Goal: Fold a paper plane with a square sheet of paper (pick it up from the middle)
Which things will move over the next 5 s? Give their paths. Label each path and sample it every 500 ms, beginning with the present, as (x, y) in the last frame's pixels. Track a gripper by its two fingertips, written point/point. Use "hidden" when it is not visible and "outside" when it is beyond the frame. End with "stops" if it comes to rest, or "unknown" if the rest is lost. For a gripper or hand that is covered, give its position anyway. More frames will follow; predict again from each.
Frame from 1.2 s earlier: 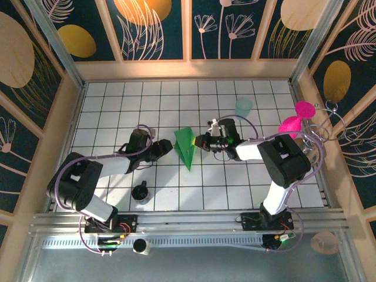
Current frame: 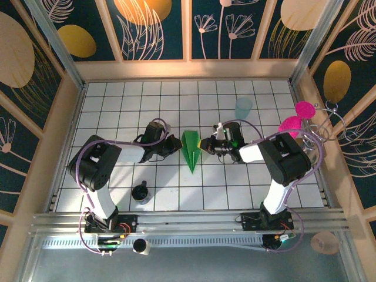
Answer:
green paper plane: (192, 149) (192, 146) (190, 149) (190, 150) (189, 151) (191, 151) (193, 151) (195, 151) (201, 125) (200, 113) (200, 111)
robot's left gripper: (182, 146)/(182, 145) (176, 143)/(176, 143) (177, 147)/(177, 147) (178, 148)/(178, 148) (178, 148)/(179, 148) (179, 147)/(179, 147) (176, 148)/(180, 145) (159, 144)/(173, 136) (147, 143)/(163, 135) (146, 145)/(163, 137) (147, 147)/(164, 140)
robot's right gripper: (198, 145)/(198, 145) (204, 141)/(204, 141) (204, 142)/(207, 144) (192, 148)/(199, 149) (183, 154)/(193, 155) (185, 157)/(195, 157) (191, 154)/(196, 155) (194, 155)/(196, 156) (202, 128)/(203, 128) (198, 118)/(201, 118) (199, 119)/(205, 119)

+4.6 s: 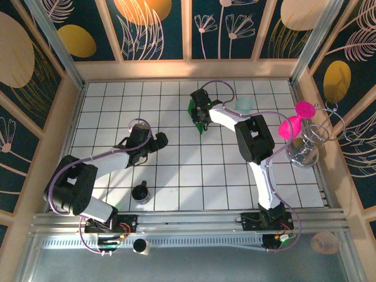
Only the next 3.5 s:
robot's left gripper: (147, 146)/(163, 139) (147, 147)/(164, 140) (147, 145)/(163, 137) (133, 127)/(151, 119) (100, 132)/(120, 122) (95, 136)/(116, 129) (99, 131)/(120, 127) (99, 130)/(119, 126)
robot's right gripper: (197, 118)/(201, 118) (199, 118)/(205, 118) (199, 116)/(206, 116) (202, 100)/(214, 102) (240, 118)/(260, 122) (261, 129)/(281, 136) (255, 127)/(275, 129) (252, 126)/(272, 128)

